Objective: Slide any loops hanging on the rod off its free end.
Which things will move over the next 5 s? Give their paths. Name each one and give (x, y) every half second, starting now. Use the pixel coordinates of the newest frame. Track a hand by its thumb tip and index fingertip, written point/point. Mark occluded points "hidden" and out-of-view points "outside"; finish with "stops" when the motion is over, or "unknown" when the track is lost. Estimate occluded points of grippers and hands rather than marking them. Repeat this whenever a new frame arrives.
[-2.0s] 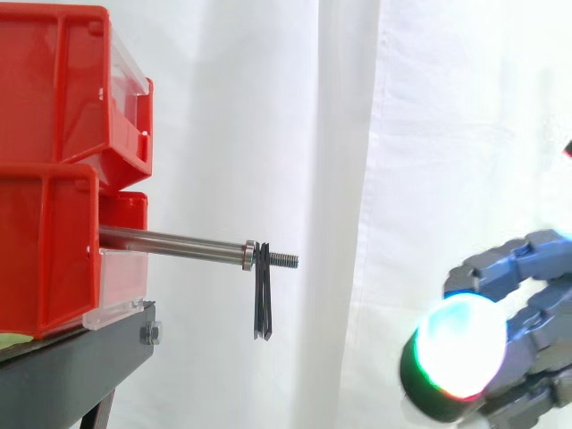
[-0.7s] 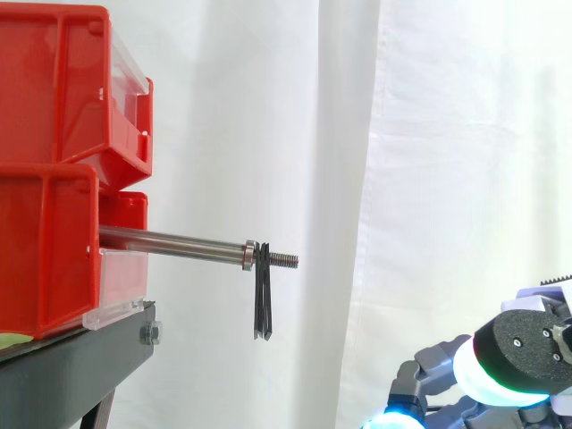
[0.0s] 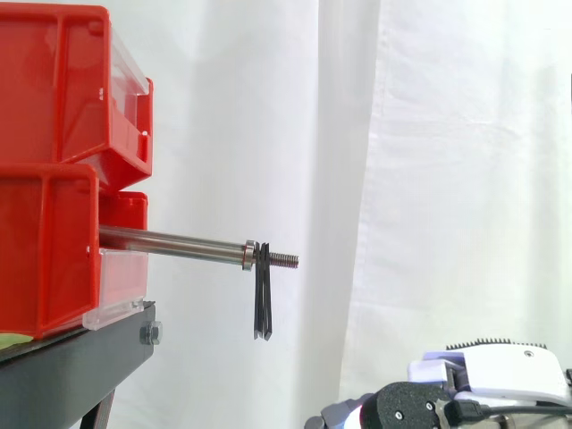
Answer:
black rectangular loop: (258, 290) (258, 290) (258, 290) (258, 290) (258, 290) (258, 290) (263, 283) (270, 270) (273, 266) (273, 268) (271, 273)
robot hand with glowing fingertips: (352, 427)/(264, 427) (328, 377)/(246, 427) (298, 357)/(212, 426) (284, 344)/(195, 418) (290, 333)/(200, 405) (299, 351)/(217, 401) (295, 359)/(220, 393) (283, 345)/(210, 379) (281, 334)/(215, 371) (284, 325)/(231, 368) (283, 318)/(243, 367)

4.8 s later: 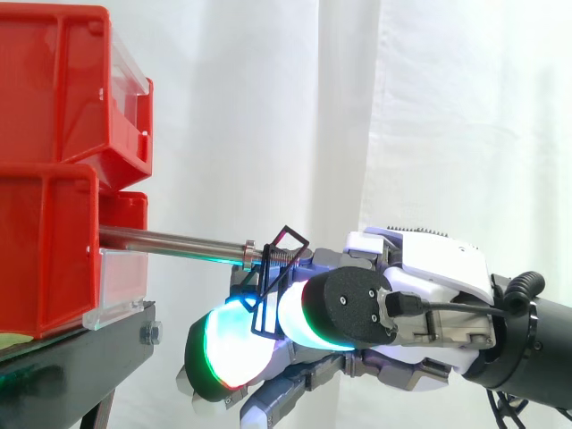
black rectangular loop: (273, 269) (267, 279) (265, 286) (267, 288) (276, 292) (300, 291) (333, 280) (367, 265) (386, 271) (386, 278) (417, 285)
black rectangular loop: (269, 291) (272, 290) (275, 292) (277, 295) (283, 299) (304, 296) (339, 282) (377, 264) (392, 269) (391, 280) (421, 290)
black rectangular loop: (273, 292) (275, 291) (277, 293) (280, 296) (286, 299) (307, 296) (343, 281) (381, 263) (396, 268) (397, 280) (426, 290)
robot hand with glowing fingertips: (286, 319)/(240, 366) (278, 317)/(247, 368) (274, 321)/(253, 372) (273, 329)/(257, 377) (285, 332)/(271, 384) (318, 326)/(306, 382) (359, 304)/(349, 363) (399, 284)/(388, 344) (414, 287)/(403, 344) (414, 288)/(410, 346) (436, 308)/(413, 345)

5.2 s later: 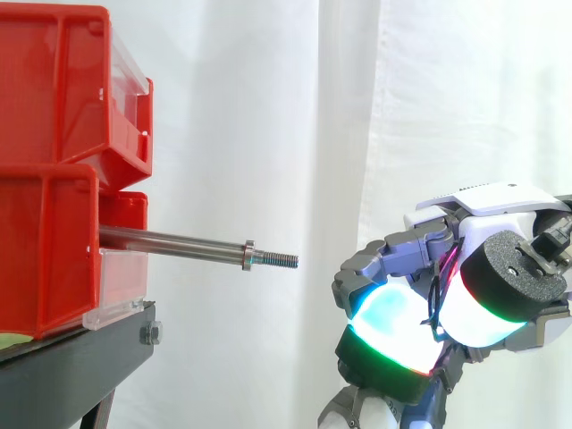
black rectangular loop: (441, 290) (380, 301) (386, 299) (391, 299) (393, 300) (395, 301) (394, 303) (386, 304) (387, 302) (391, 301) (391, 299)
black rectangular loop: (443, 293) (399, 300) (408, 306) (414, 308) (416, 310) (418, 311) (416, 313) (409, 316) (411, 314) (415, 311) (414, 309)
black rectangular loop: (447, 293) (414, 300) (417, 306) (420, 310) (422, 311) (424, 313) (425, 315) (422, 319) (422, 316) stops
robot hand with glowing fingertips: (452, 323)/(413, 345) (418, 290)/(417, 349) (444, 320)/(417, 349) (452, 335)/(420, 350) (457, 342)/(421, 351) (462, 347)/(423, 352) (442, 302)/(423, 354) (425, 275)/(412, 357) (436, 308)/(414, 355) (453, 335)/(418, 353) (454, 323)/(419, 351)

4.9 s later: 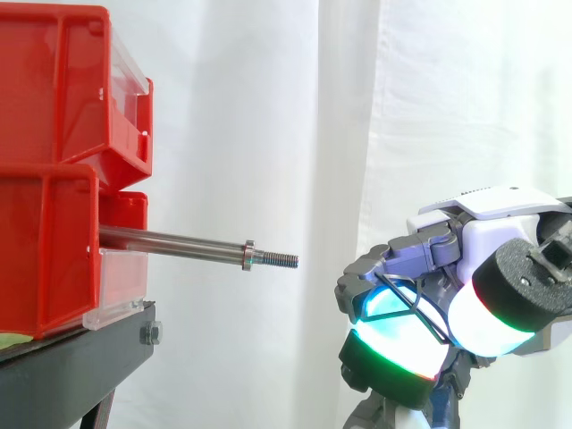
black rectangular loop: (391, 298) (389, 300) (391, 303) (393, 276) (398, 272) (402, 268) (398, 269) (391, 272) (403, 265) (429, 210) (417, 179)
black rectangular loop: (415, 308) (413, 310) (415, 312) (416, 286) (421, 283) (425, 281) (421, 284) (415, 287) (427, 279) (454, 222) (433, 183)
black rectangular loop: (424, 312) (425, 315) (425, 315) (425, 289) (428, 286) (433, 287) (431, 289) (426, 291) (435, 283) (461, 228) (454, 187)
robot hand with glowing fingertips: (460, 332)/(419, 350) (428, 283)/(417, 352) (448, 325)/(419, 354) (449, 306)/(418, 326) (454, 306)/(423, 322) (476, 322)/(425, 315) (463, 310)/(420, 317) (440, 290)/(414, 322) (460, 313)/(421, 313) (501, 266)/(451, 256) (484, 201)/(446, 218)

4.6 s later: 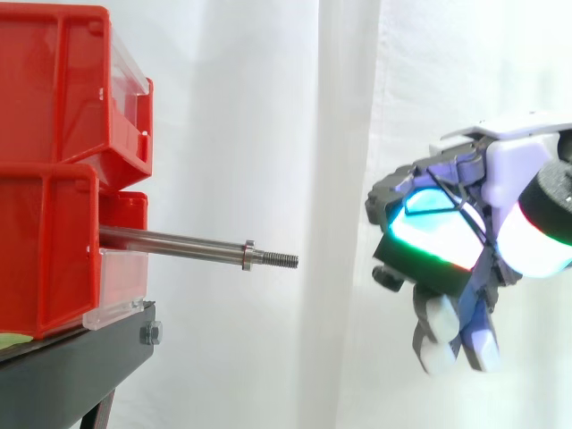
black rectangular loop: (435, 197) (413, 175) (391, 153) (384, 157) (388, 177) (425, 223) (453, 256) (466, 284) hidden hidden hidden
black rectangular loop: (459, 208) (426, 177) (392, 145) (384, 143) (392, 161) (360, 282) hidden hidden hidden hidden hidden
black rectangular loop: (467, 214) (451, 180) (435, 146) (433, 147) (440, 171) (467, 206) (489, 233) (502, 233) (501, 233) (503, 237) (506, 241)
robot hand with glowing fingertips: (509, 253)/(458, 242) (478, 188)/(443, 212) (446, 123)/(429, 181) (442, 117)/(428, 179) (457, 149)/(434, 196) (473, 178)/(456, 223) (486, 198)/(475, 245) (482, 196)/(485, 253) (477, 193)/(484, 254) (478, 195)/(484, 255) (482, 199)/(484, 256)

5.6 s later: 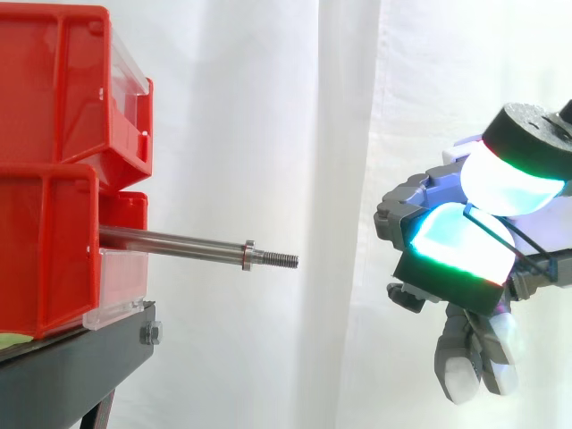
black rectangular loop: (509, 242) (512, 237) (511, 240) (503, 233) (497, 220) stops
robot hand with glowing fingertips: (483, 198)/(485, 256) (474, 196)/(486, 254) (476, 198)/(484, 255) (470, 191)/(477, 247) (465, 178)/(469, 234) stops

